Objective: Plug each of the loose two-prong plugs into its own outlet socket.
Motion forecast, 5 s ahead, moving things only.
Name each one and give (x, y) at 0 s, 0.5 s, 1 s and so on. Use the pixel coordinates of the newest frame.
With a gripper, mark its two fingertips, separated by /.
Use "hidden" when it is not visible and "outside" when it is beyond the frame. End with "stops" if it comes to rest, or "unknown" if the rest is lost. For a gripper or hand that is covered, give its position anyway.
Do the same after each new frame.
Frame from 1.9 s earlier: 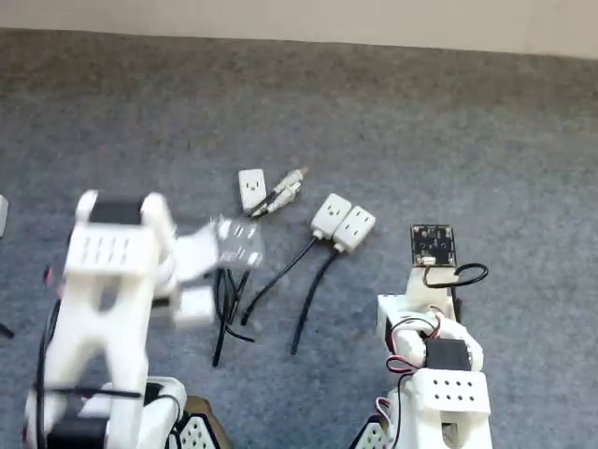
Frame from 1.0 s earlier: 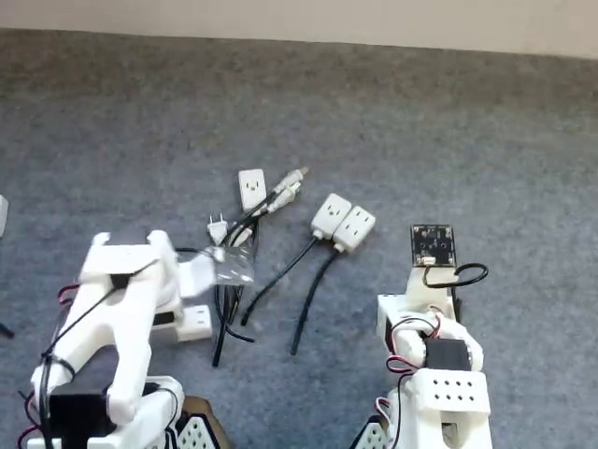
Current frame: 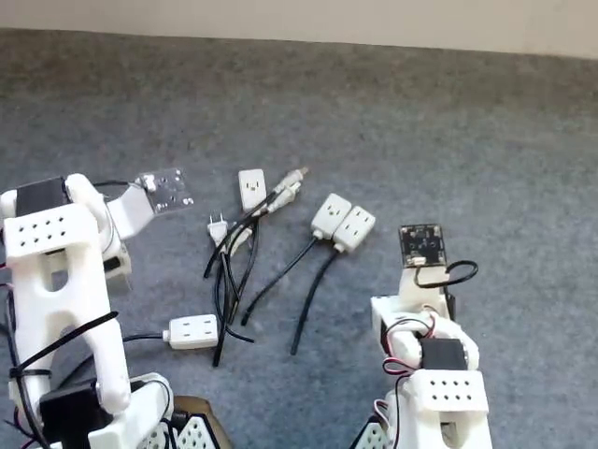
white single-outlet socket with black cord: (252, 191) (252, 191) (252, 191) (248, 186) (243, 181) stops
left gripper: (114, 269)/(128, 289) (83, 261)/(102, 273) (51, 252)/(76, 258) (44, 259)/(70, 264) (43, 266)/(69, 271) (45, 268)/(71, 273) (48, 270)/(74, 276) stops
right gripper: (406, 301)/(424, 300) (340, 263)/(360, 258) (274, 224)/(295, 216) (261, 210)/(283, 206) (261, 204)/(284, 204) (273, 201)/(297, 204) (277, 198)/(300, 208) (285, 196)/(300, 203) (292, 194)/(300, 199) (348, 182)/(355, 179) (393, 224)/(401, 220)

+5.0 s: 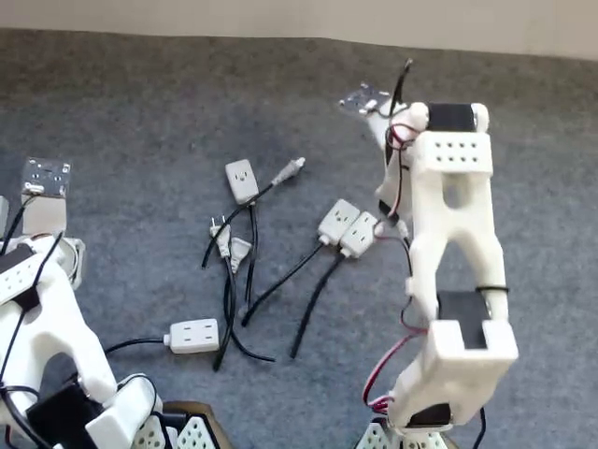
white two-prong plug with black cord: hidden hidden hidden hidden hidden hidden hidden hidden (281, 263) (261, 282) (241, 302)
left gripper: (50, 273)/(77, 280) (52, 275)/(78, 282) (53, 277)/(79, 285) (54, 280)/(80, 288) (54, 280)/(80, 288) (56, 281)/(82, 290) (57, 283)/(83, 291) (57, 283)/(83, 291) (98, 265)/(121, 275) (159, 258)/(178, 268) (211, 257)/(227, 265)
right gripper: (393, 224)/(401, 220) (391, 253)/(398, 249) (388, 282)/(396, 278) (386, 311)/(393, 307) (391, 324)/(398, 320) (392, 325)/(400, 321) (395, 320)/(402, 316) (389, 317)/(397, 313) (319, 291)/(325, 285) (286, 301)/(291, 294) (272, 316)/(275, 309)

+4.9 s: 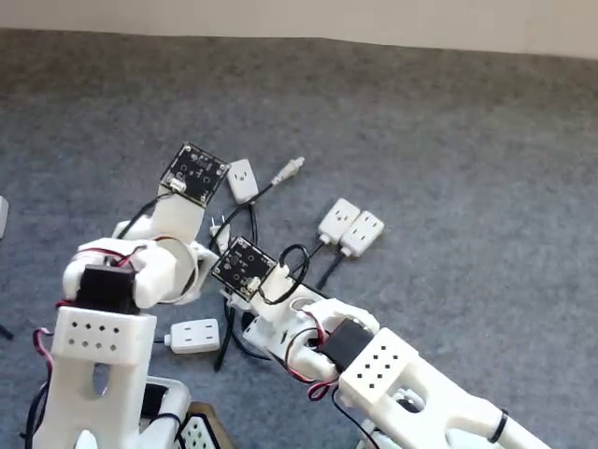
white two-prong plug with black cord: (240, 301) (244, 305) (246, 295) (254, 263) (262, 300) (279, 326) (291, 335) hidden hidden hidden hidden
left gripper: (209, 255)/(226, 264) (216, 263)/(233, 270) (222, 267)/(239, 274) (223, 293)/(238, 303) (207, 284)/(224, 291) (203, 282)/(220, 288) (203, 283)/(220, 289) (204, 286)/(221, 292) (204, 289)/(221, 296) stops
right gripper: (271, 317)/(275, 310) (275, 313)/(278, 306) (277, 296)/(278, 288) (277, 291)/(283, 286) (310, 324)/(314, 317) (339, 346)/(342, 339) (335, 355)/(337, 347) (305, 357)/(306, 350) (289, 349)/(291, 342) (285, 348)/(286, 340) (283, 347)/(285, 339)

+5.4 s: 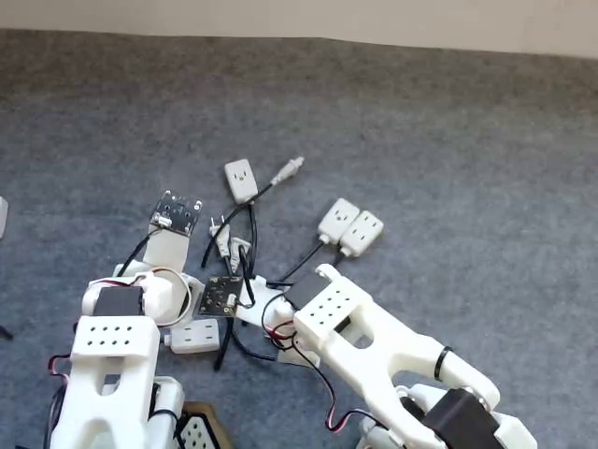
white two-prong plug with black cord: hidden hidden (246, 273) (239, 290) (233, 308) hidden hidden hidden hidden hidden hidden
left gripper: (204, 291)/(221, 297) (204, 291)/(221, 297) (196, 261)/(213, 267) (202, 255)/(219, 261) (216, 275)/(232, 283) (196, 277)/(211, 285) (119, 252)/(136, 257) (40, 262)/(57, 266) (3, 269)/(20, 274) stops
right gripper: (282, 346)/(284, 339) (281, 345)/(283, 338) (275, 312)/(278, 305) (267, 312)/(271, 305) (257, 323)/(261, 316) (256, 323)/(261, 316) (260, 326)/(264, 319) (230, 320)/(232, 312) (198, 318)/(198, 311) (201, 331)/(199, 323) (203, 341)/(200, 333)

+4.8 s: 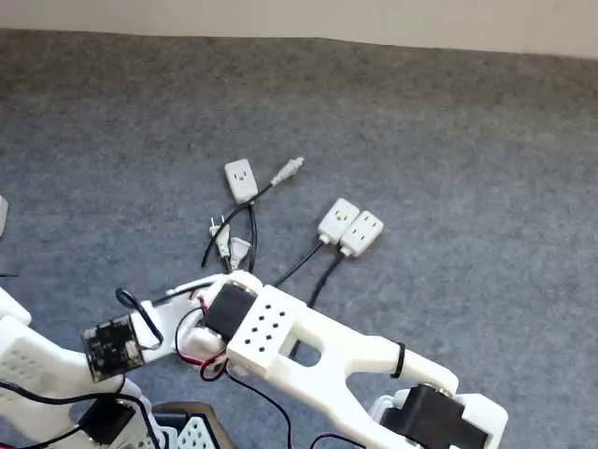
left gripper: (2, 269)/(19, 274) (3, 271)/(20, 276) (4, 272)/(21, 277) (4, 272)/(21, 277) (4, 272)/(21, 277) (4, 272)/(21, 277) (4, 274)/(21, 278) (8, 276)/(25, 281) (14, 279)/(31, 285) (19, 282)/(36, 288) (21, 280)/(38, 286)
right gripper: (203, 340)/(200, 333) (203, 342)/(200, 334) (203, 342)/(200, 335) (203, 342)/(200, 335) (205, 343)/(201, 337) (205, 343)/(201, 337) (205, 344)/(202, 337) (212, 337)/(210, 330) (220, 329)/(220, 321) (226, 322)/(227, 314) (234, 316)/(235, 308)

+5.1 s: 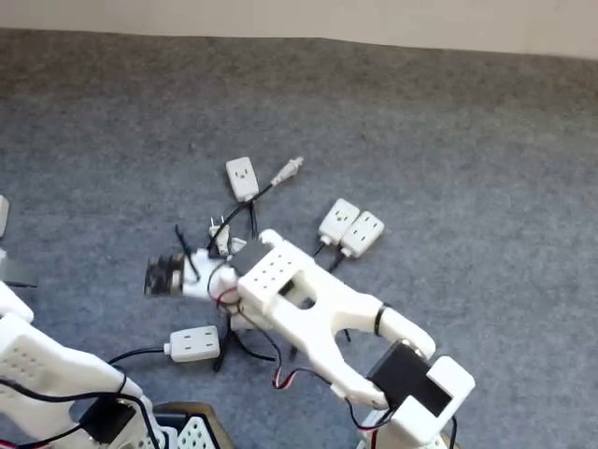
white two-prong plug with black cord: hidden hidden hidden hidden (241, 297) (246, 297) (249, 294) (253, 283) (274, 286) hidden hidden
white joined socket and plug with black cords: (1, 214) hidden hidden (17, 209) stops
left gripper: (21, 280)/(38, 285) (72, 230)/(88, 238) (132, 248)/(149, 254) (193, 265)/(209, 271) (211, 271)/(227, 277) (220, 271)/(237, 278) (222, 274)/(239, 280) (225, 285)/(241, 293) (192, 270)/(209, 275) stops
right gripper: (235, 314)/(236, 307) (252, 307)/(256, 299) (253, 308)/(257, 301) (254, 309)/(259, 302) (257, 315)/(263, 309) (263, 317)/(269, 311) (266, 315)/(272, 308) (268, 309)/(274, 303) (302, 307)/(306, 300) (285, 317)/(290, 311) (263, 311)/(267, 304)

